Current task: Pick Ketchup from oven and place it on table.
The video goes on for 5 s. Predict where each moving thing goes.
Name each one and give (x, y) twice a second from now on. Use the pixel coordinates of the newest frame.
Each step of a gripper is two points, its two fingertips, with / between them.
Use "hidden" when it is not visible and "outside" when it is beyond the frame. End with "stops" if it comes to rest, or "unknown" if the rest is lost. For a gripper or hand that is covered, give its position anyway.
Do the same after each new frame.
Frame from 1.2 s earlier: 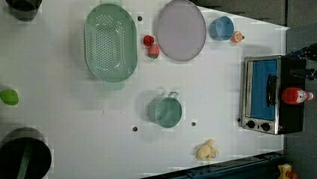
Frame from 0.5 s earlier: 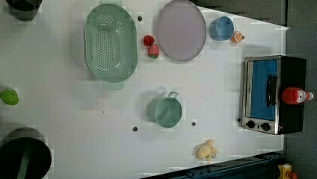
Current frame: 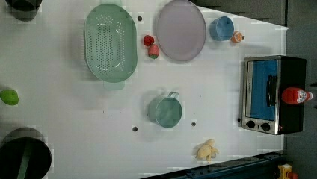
red ketchup bottle: (296, 96) (296, 96) (297, 97) (285, 88) (270, 75) (247, 72) (229, 86) (216, 91) (208, 92) stops
robot gripper: (310, 85)/(314, 107) (314, 85)/(312, 106) (301, 86)/(300, 107) (280, 78)/(286, 97) (259, 66)/(271, 84) (231, 62)/(250, 78) (216, 78)/(234, 92) (208, 83)/(222, 98) (210, 79)/(220, 96) (262, 59)/(268, 81) (294, 62)/(303, 86)

